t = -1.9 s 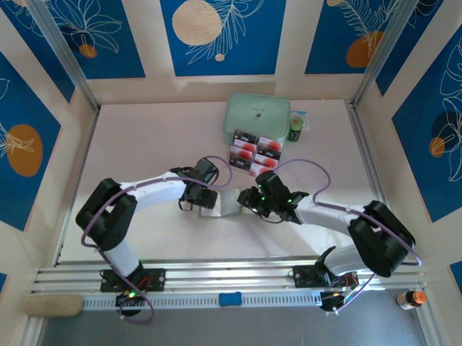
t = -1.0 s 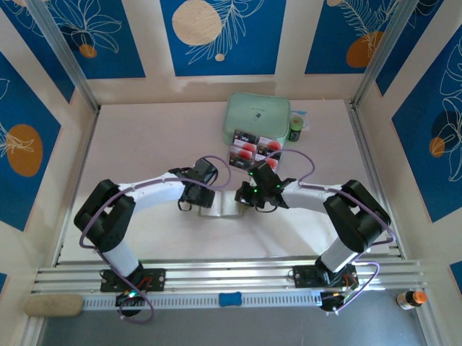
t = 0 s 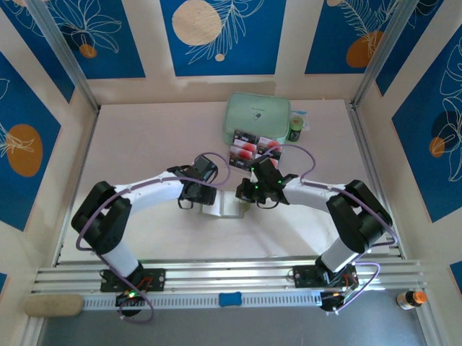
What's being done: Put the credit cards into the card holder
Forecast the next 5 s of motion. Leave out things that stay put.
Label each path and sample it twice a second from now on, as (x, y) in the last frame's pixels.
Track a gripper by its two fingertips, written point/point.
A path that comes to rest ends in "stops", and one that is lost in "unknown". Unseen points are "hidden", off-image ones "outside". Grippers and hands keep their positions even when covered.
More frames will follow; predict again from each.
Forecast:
robot's left gripper: (192, 194)/(209, 198) (194, 196)/(214, 200) (198, 198)/(218, 200) (200, 199)/(220, 201) (202, 200)/(218, 202) (202, 201)/(218, 202) (199, 199)/(218, 201) (189, 199)/(209, 199) (186, 197)/(206, 196) (187, 206)/(207, 206) (185, 206)/(205, 205)
robot's right gripper: (238, 195)/(238, 195) (237, 199)/(238, 199) (232, 199)/(233, 199) (229, 199)/(230, 199) (228, 197)/(232, 198) (228, 191)/(236, 195) (223, 189)/(230, 194) (210, 184)/(217, 189) (208, 189)/(216, 194) (208, 189)/(215, 194) (217, 189)/(218, 189)

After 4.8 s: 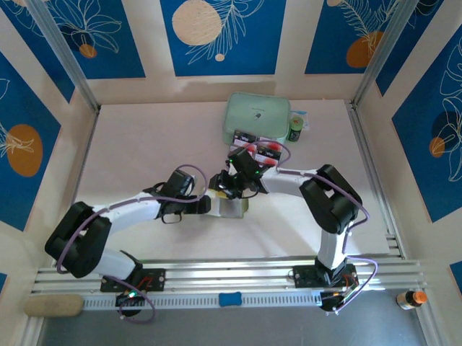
robot's right gripper: (211, 188)/(218, 192) (218, 191)/(219, 191) (217, 195)/(217, 195) (217, 195)/(217, 195) (223, 165)/(237, 166) (251, 140)/(276, 141) (257, 160)/(269, 158) (260, 170)/(268, 167) (259, 169)/(266, 166) (261, 168)/(267, 164) (261, 168)/(263, 167)

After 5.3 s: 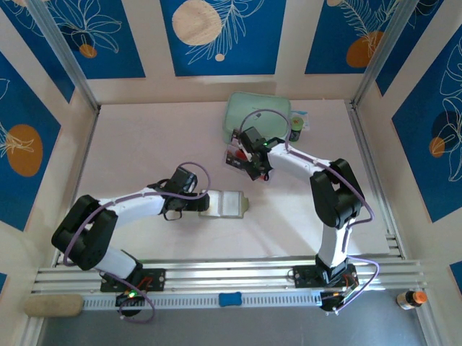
white credit card with red circle: (258, 172) (245, 179) (232, 187) (219, 195) (217, 198) (222, 200) (227, 199) (228, 195) (227, 196) (226, 197) (226, 199)
robot's right gripper: (259, 169)/(259, 169) (255, 170)/(255, 170) (239, 177)/(239, 177) (224, 191)/(224, 191) (221, 194)/(221, 194) (222, 195)/(222, 195) (234, 198)/(234, 198) (233, 192)/(233, 192) (232, 194)/(232, 194) (230, 195)/(230, 195) (229, 198)/(229, 198)

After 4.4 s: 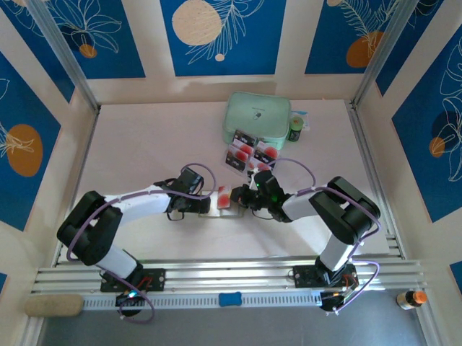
white credit card with red circle: (226, 197) (226, 199) (226, 201) (226, 202) (225, 202) (222, 203) (218, 204) (217, 204) (214, 204) stops
robot's right gripper: (230, 195)/(230, 195) (229, 197)/(229, 197) (231, 200)/(231, 200) (233, 201)/(233, 201) (231, 202)/(231, 202) (227, 202)/(227, 202) (224, 200)/(231, 203) (225, 194)/(225, 194) (218, 200)/(218, 200) stops

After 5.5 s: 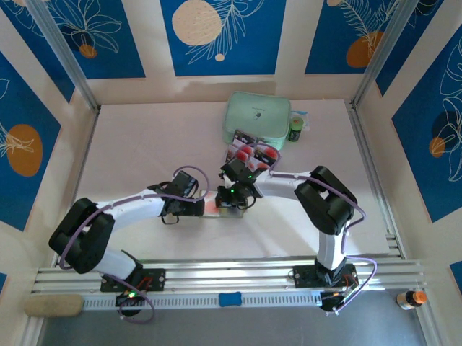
robot's left gripper: (175, 207)/(198, 208) (174, 203)/(197, 204) (172, 203)/(195, 203) (172, 205)/(195, 205) (172, 205)/(194, 205) (172, 205)/(194, 205) (172, 205)/(194, 205) (172, 205)/(194, 205) (172, 205)/(194, 205) (168, 199)/(191, 198) (175, 199)/(197, 198)

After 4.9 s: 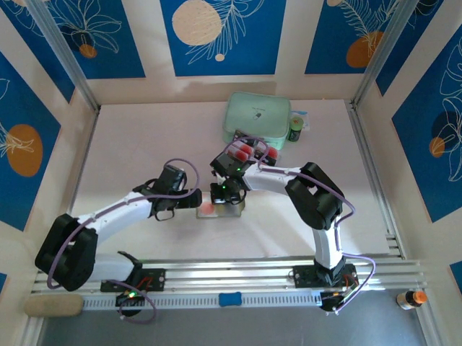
robot's left gripper: (174, 199)/(196, 198) (178, 199)/(200, 198) (182, 196)/(204, 195) (196, 194)/(218, 195) (196, 199)/(218, 202) (195, 200)/(218, 202) (195, 202)/(216, 205) (197, 199)/(219, 202) (197, 204)/(217, 206) stops
robot's right gripper: (216, 202)/(216, 202) (216, 199)/(216, 199) (225, 196)/(225, 196) (233, 191)/(233, 191) (233, 195)/(233, 195) (228, 198)/(228, 198) (227, 198)/(227, 198) (226, 198)/(226, 198) (226, 198)/(226, 198) (228, 193)/(234, 194) (224, 194)/(232, 196)

